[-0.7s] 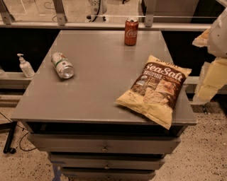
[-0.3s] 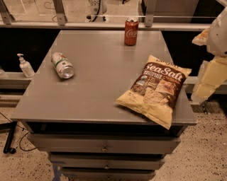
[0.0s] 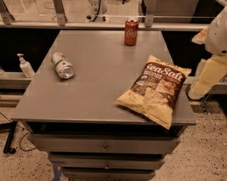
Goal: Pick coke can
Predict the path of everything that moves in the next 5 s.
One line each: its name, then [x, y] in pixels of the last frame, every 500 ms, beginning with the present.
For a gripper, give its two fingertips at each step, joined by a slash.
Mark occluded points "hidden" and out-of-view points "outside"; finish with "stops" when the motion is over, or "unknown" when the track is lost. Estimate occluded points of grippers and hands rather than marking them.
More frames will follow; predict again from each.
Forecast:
robot gripper with yellow fingers: [191, 96]/[193, 40] [175, 77]/[187, 32] [165, 66]/[183, 29] [158, 60]/[178, 27] [152, 54]/[174, 26] [143, 47]/[164, 23] [133, 40]/[154, 20] [127, 36]/[145, 19] [124, 36]/[138, 21] [122, 34]/[133, 22] [123, 29]/[128, 24]

